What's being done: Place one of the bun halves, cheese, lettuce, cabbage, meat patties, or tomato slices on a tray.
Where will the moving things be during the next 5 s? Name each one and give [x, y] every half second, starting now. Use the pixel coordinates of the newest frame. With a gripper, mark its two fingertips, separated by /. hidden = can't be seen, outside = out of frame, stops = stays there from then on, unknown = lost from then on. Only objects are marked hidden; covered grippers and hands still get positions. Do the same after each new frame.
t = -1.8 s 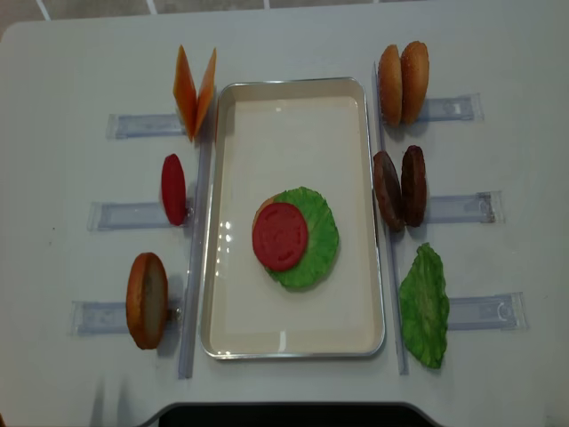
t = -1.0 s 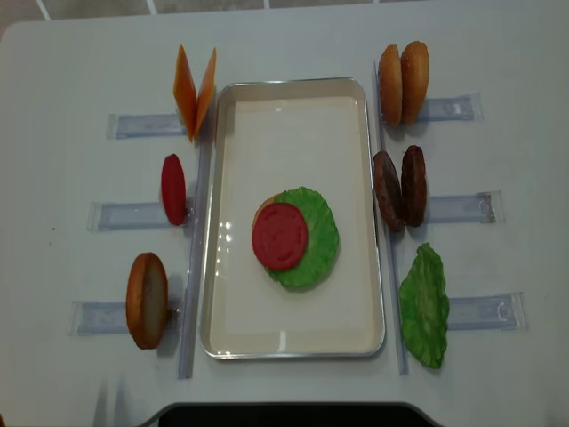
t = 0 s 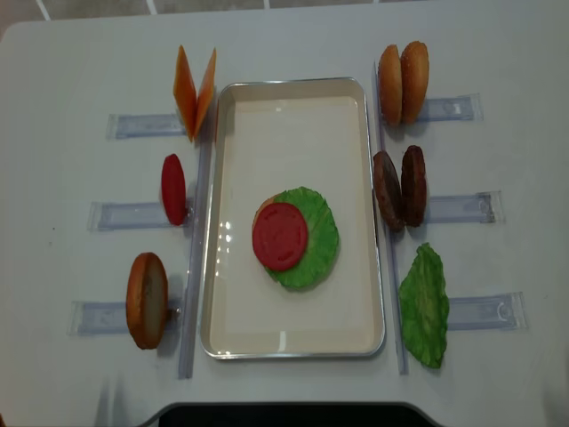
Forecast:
black robot gripper: outside outside outside outside outside [425, 144]/[468, 139] [365, 184]/[407, 177] [359, 191]/[399, 184] [368, 178]/[408, 173] [357, 186]/[396, 181] [378, 191]/[398, 187]

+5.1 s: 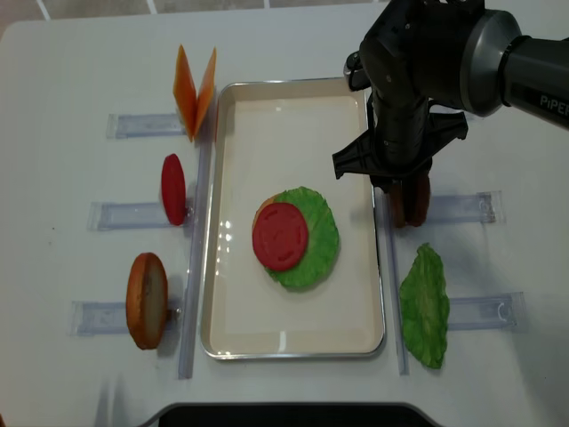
brown meat patty: [396, 189] [356, 152] [336, 121] [337, 144] [270, 200] [269, 217] [275, 224] [269, 231] [270, 229] [282, 227] [286, 226]
black robot gripper: [387, 192]/[401, 189] [349, 153]/[363, 150] [328, 120]/[343, 117] [328, 135]/[342, 135] [262, 191]/[276, 192] [264, 209]/[277, 212] [269, 216]/[281, 219] [263, 221]/[277, 224] [265, 219]/[278, 222] [268, 218]/[286, 230] [283, 205]/[303, 217]

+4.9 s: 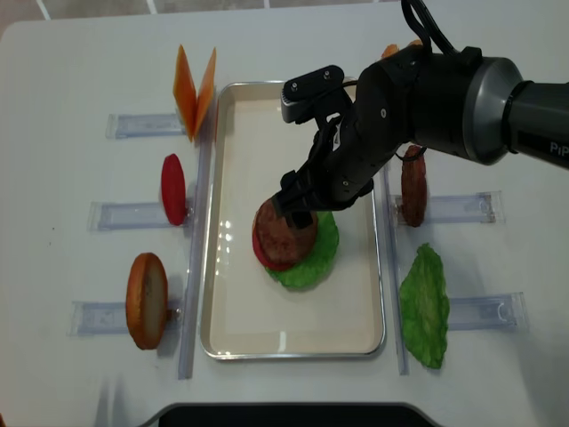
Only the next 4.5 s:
black robot gripper: [281, 212]/[300, 226] [294, 169]/[313, 168] [415, 110]/[465, 108] [522, 90]/[557, 88] outside outside outside outside outside outside

